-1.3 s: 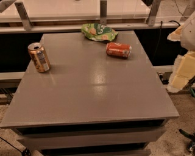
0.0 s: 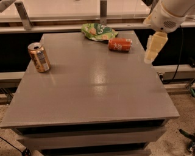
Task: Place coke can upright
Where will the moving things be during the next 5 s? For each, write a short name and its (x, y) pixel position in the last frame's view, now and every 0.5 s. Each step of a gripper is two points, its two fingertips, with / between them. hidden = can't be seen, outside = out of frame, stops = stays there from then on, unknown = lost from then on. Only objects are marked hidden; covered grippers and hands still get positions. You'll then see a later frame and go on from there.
red Coca-Cola can: (120, 44) (120, 44) (120, 44) (120, 44) (120, 44) (120, 45) (120, 45) (120, 46) (120, 42) (124, 30) (122, 28)
robot gripper: (148, 62)/(145, 22) (138, 53)/(135, 17) (129, 50)/(127, 18) (122, 51)/(120, 22) (118, 54)/(117, 26) (115, 55)/(115, 30) (115, 55)/(115, 35) (114, 54)/(115, 40) (113, 49)/(114, 36) (115, 37)/(115, 25) (112, 34)/(113, 21)

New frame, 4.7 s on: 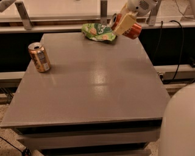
red Coca-Cola can: (126, 27) (120, 29) (115, 31) (110, 33) (104, 34) (107, 41) (110, 48) (111, 52) (113, 55) (114, 57) (115, 57)
robot gripper: (115, 33)/(115, 21) (111, 34)/(111, 22) (106, 35)/(107, 22) (101, 35)/(102, 23) (95, 35)/(98, 22) (100, 42)/(103, 29) (104, 49)/(106, 36) (106, 52)/(109, 41) (108, 54)/(111, 44) (111, 59)/(111, 44) (116, 63)/(115, 42)

